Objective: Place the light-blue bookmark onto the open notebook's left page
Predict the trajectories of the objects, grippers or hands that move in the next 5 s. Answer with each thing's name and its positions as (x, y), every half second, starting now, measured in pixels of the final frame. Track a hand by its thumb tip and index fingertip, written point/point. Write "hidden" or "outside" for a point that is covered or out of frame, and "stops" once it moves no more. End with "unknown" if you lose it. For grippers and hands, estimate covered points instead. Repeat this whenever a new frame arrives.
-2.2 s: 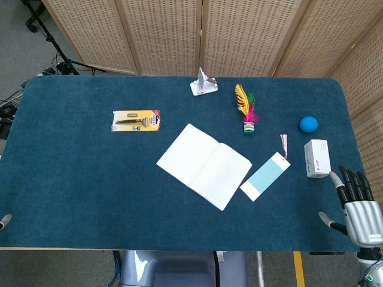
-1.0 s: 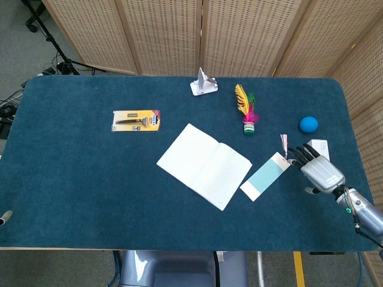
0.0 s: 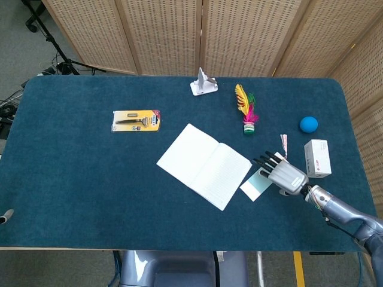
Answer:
light-blue bookmark with tassel: (265, 176) (265, 176) (265, 176) (265, 176) (268, 178) (261, 173) (230, 160) (197, 155) (194, 155) (198, 155) (191, 157)
left robot hand: (12, 210)/(0, 168) (12, 210)/(0, 168) (11, 210)/(0, 168) (11, 210)/(0, 168) (11, 210)/(0, 168) (12, 210)/(0, 167) (22, 204)/(10, 160) stops
right robot hand: (280, 191)/(261, 172) (276, 189)/(256, 170) (274, 188)/(253, 169) (272, 188)/(252, 171) (269, 185)/(253, 173) (262, 181)/(247, 167) (229, 167)/(213, 156) (193, 164)/(178, 155) (189, 164)/(174, 157) (193, 164)/(178, 157) (191, 166)/(172, 157)

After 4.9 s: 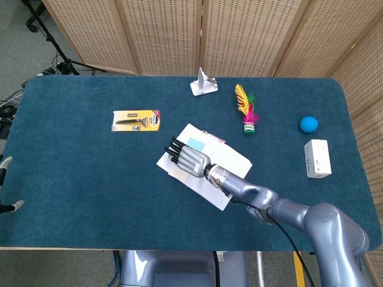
right robot hand: (189, 166)/(171, 159) (195, 166)/(177, 151) (202, 165)/(188, 151) (201, 165)/(187, 153) (202, 167)/(188, 155) (204, 170)/(192, 156) (206, 172)/(195, 157) (206, 172)/(196, 156) (204, 172)/(196, 155) (202, 174)/(194, 157) (200, 175)/(193, 158)

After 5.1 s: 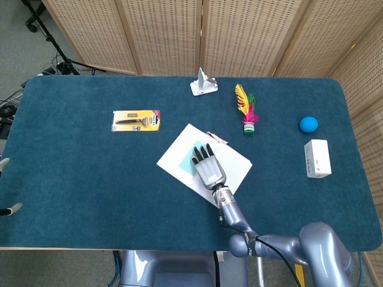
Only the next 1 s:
right robot hand: (200, 175)/(193, 158) (196, 174)/(186, 155) (195, 174)/(179, 147)

